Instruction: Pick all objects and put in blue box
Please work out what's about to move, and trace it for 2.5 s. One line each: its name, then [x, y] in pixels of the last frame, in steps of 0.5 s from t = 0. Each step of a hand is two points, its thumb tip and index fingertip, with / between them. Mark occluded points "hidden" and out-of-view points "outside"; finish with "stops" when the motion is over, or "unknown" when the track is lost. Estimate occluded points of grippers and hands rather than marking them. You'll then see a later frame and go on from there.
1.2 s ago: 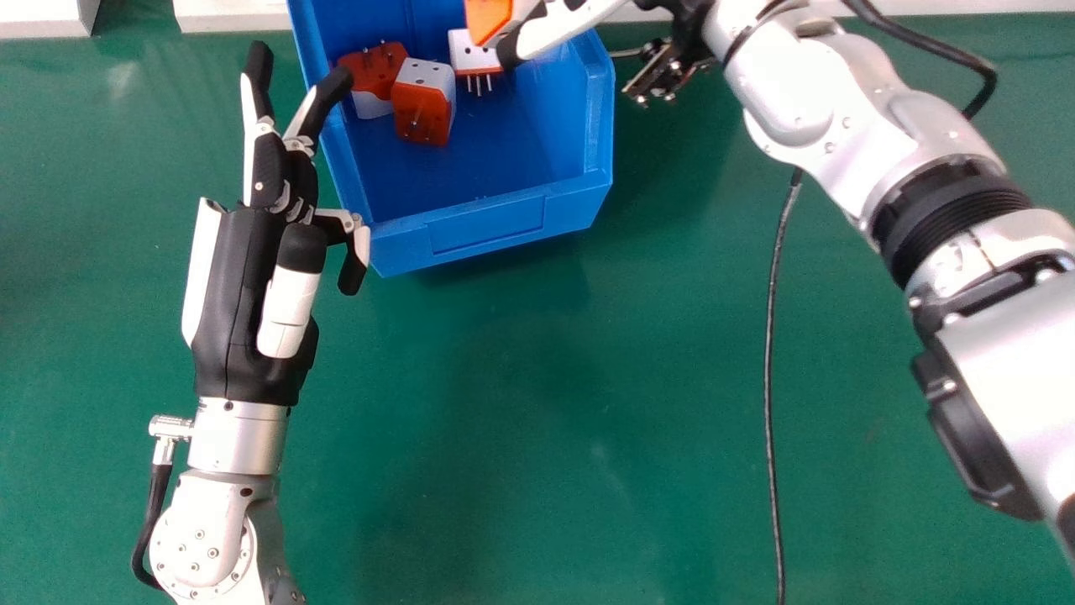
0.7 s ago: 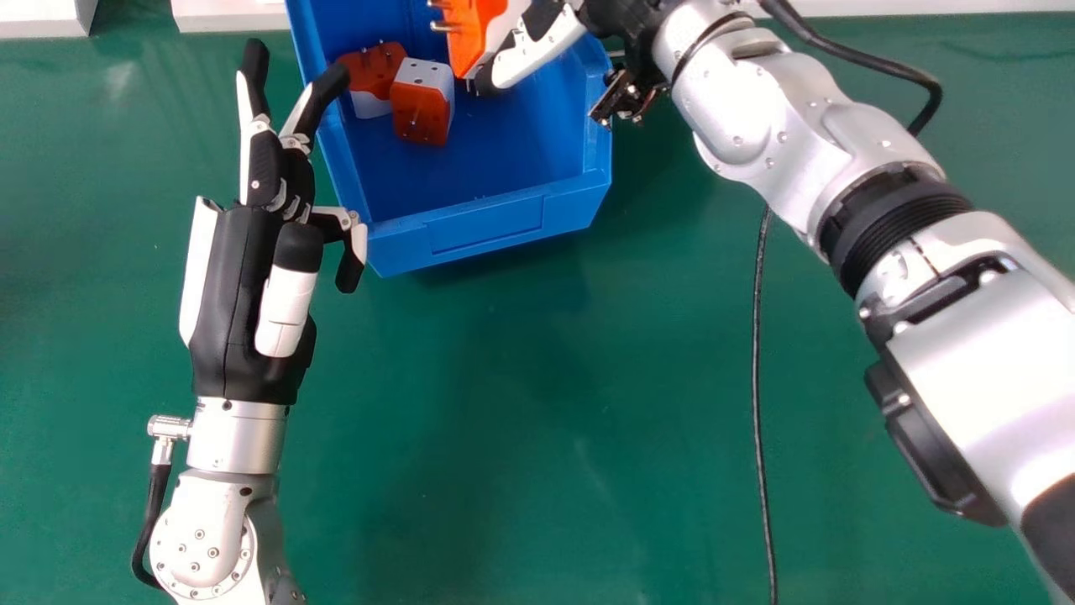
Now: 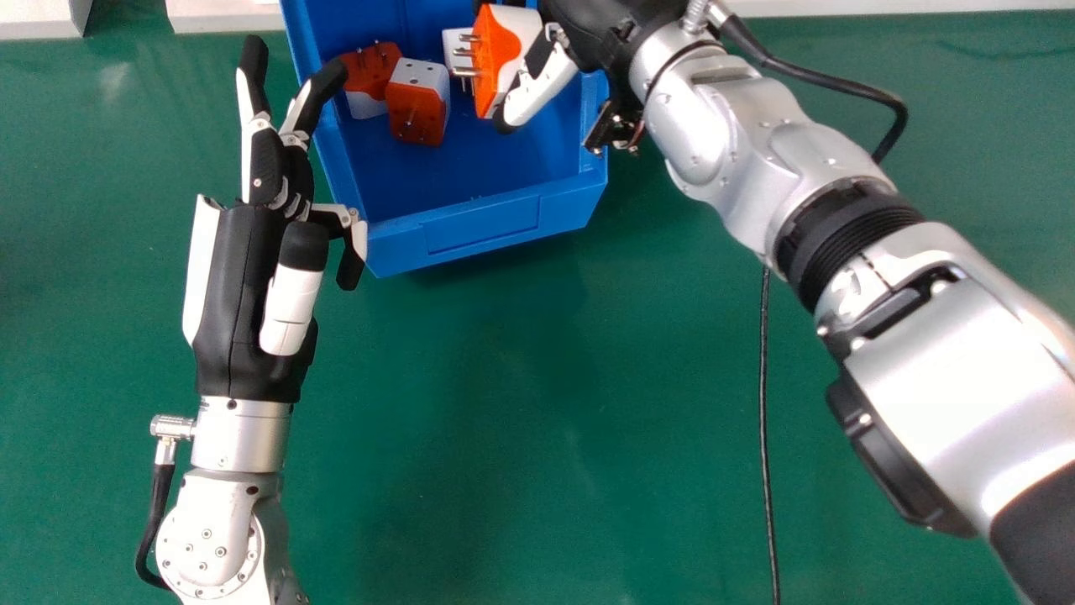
orange and white plug adapter: [506, 59] [452, 54] [438, 146] [417, 158] [403, 158] [395, 163]
left robot hand: [306, 229]/[254, 42] [312, 232]/[262, 39] [310, 231]/[263, 37] [308, 228]/[264, 37] [296, 229]/[250, 41] [277, 232]/[227, 47]
right robot hand: [504, 123]/[509, 13] [455, 119]/[462, 8] [459, 140]/[483, 13] outside outside [885, 329]/[838, 3]

